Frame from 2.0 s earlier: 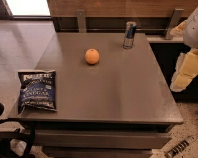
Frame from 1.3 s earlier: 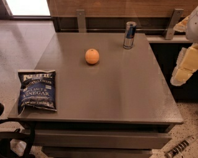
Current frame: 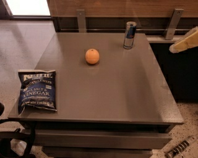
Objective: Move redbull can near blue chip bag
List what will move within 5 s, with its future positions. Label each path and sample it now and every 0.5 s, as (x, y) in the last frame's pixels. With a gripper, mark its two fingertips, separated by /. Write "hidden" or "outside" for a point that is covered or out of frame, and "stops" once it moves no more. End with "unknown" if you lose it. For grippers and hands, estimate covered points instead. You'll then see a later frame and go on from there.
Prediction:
Red Bull can: (130, 35) (130, 35) (130, 35) (130, 35) (130, 35) (130, 35) (130, 35) (130, 35) (130, 34) (130, 34) (131, 31)
robot gripper with yellow fingers: (171, 49)/(197, 9) (161, 41)/(190, 8) (155, 39)/(182, 10) (147, 38)/(172, 13) (139, 36)/(162, 16) (132, 36)/(153, 20) (127, 37)/(146, 25) (125, 37)/(142, 27) (126, 35)/(138, 28) (126, 34)/(133, 28) (127, 30)/(132, 26)

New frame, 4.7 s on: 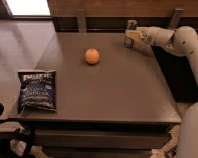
Red Bull can: (131, 34) (132, 30) (133, 26) (135, 22) (136, 21) (131, 29) (122, 38) (112, 45) (103, 50) (95, 54) (88, 60)
robot gripper with yellow fingers: (126, 33)/(131, 29) (127, 29)/(133, 25) (129, 25)/(135, 20) (129, 22)/(136, 16) (131, 21)/(137, 14) (126, 29)/(132, 21) (117, 39)/(123, 29) (107, 47)/(113, 36) (98, 52)/(104, 40) (89, 56)/(95, 45) (82, 63)/(87, 51)

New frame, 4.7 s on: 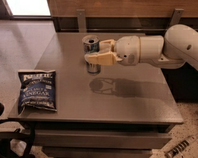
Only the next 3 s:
Red Bull can: (92, 55) (86, 62) (80, 70) (74, 76) (72, 78) stops
robot gripper with yellow fingers: (86, 58)/(92, 46) (80, 65)/(85, 53) (74, 73)/(79, 61) (68, 79)/(73, 67) (66, 81)/(71, 70) (66, 82)/(71, 70) (66, 83)/(72, 70)

